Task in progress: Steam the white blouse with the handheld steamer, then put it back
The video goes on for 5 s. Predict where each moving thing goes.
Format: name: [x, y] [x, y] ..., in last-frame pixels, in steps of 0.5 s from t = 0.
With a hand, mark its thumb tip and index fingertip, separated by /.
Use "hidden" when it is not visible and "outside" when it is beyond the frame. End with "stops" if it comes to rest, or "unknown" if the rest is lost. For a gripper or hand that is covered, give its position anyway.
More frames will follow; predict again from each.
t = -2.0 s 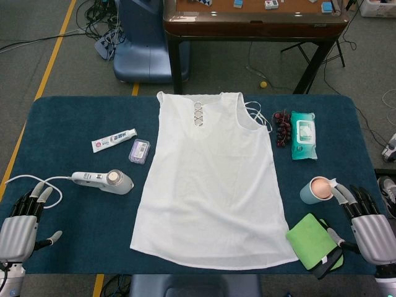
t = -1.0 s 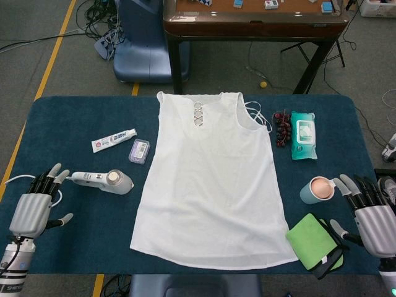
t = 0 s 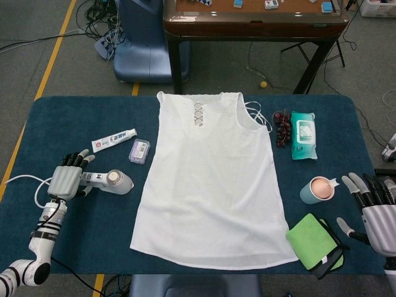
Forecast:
white handheld steamer: [105, 182] [105, 182] [105, 182] [106, 180] [109, 179] [111, 176] [118, 177] [135, 185] [154, 198] [166, 211] [163, 209]
left robot hand: [91, 187]/[94, 157] [86, 184]/[92, 155] [86, 181]/[93, 159] [89, 180]/[93, 166] [96, 180]/[99, 168] [99, 179]/[101, 166] [106, 180]/[107, 166] [121, 187]/[124, 173] [140, 199]/[144, 185] [153, 209]/[158, 196] [152, 208]/[156, 195]
right robot hand: [338, 218]/[342, 176] [339, 219]/[345, 177] [341, 219]/[347, 177] [342, 220]/[349, 178] [342, 220]/[348, 179] [332, 223]/[335, 181] [304, 229]/[297, 194] [274, 231]/[258, 208] [262, 230]/[245, 214] stops

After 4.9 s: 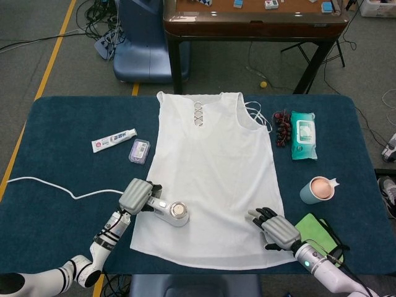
white handheld steamer: [165, 212] [156, 200] [148, 189] [160, 187] [172, 189] [167, 186] [158, 182] [143, 178] [126, 174] [117, 175] [115, 176]
left robot hand: [153, 210]/[158, 197] [144, 200]/[149, 187] [136, 190]/[140, 177] [148, 187]/[151, 174] [160, 189]/[164, 176] [157, 186]/[161, 174] [148, 183]/[152, 170] [133, 179]/[136, 166] [116, 176]/[118, 163] [108, 177]/[110, 163] [110, 180]/[109, 155]
right robot hand: [262, 233]/[246, 216] [262, 233]/[245, 217] [261, 233]/[244, 217] [262, 233]/[245, 217] [262, 233]/[244, 217] [261, 233]/[244, 217] [260, 233]/[243, 217] [260, 234]/[243, 217] [259, 232]/[241, 214] [260, 227]/[241, 207] [263, 223]/[244, 202]

